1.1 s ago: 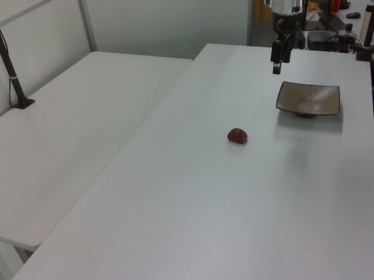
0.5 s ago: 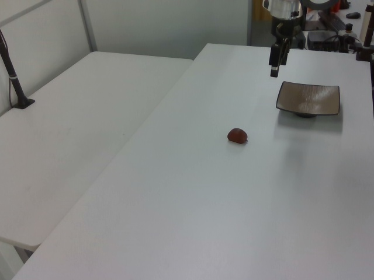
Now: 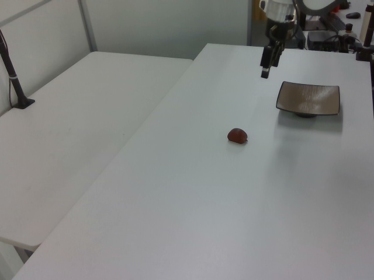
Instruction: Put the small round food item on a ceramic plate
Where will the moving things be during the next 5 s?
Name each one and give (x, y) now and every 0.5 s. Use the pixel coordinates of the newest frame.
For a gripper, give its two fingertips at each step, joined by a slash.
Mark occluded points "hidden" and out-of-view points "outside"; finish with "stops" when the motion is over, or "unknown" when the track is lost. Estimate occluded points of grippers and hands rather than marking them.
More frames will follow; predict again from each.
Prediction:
small round reddish-brown food item: (237, 136) (237, 136) (237, 136) (237, 136) (238, 131) (258, 113) (283, 102) (300, 101) (302, 100) stops
gripper: (274, 68)/(265, 78) (253, 80)/(240, 89) (246, 108)/(233, 118) (246, 129)/(235, 139) (241, 134)/(238, 137) (259, 113)/(257, 117) (288, 95)/(286, 99) (302, 99)/(300, 104) (302, 97)/(300, 103) (304, 92)/(298, 107) (300, 84)/(293, 99)

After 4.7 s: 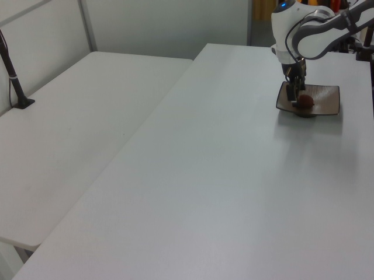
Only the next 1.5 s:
gripper: (303, 91)/(297, 106) (297, 82)/(289, 96) (282, 79)/(272, 90) (282, 74)/(273, 86)

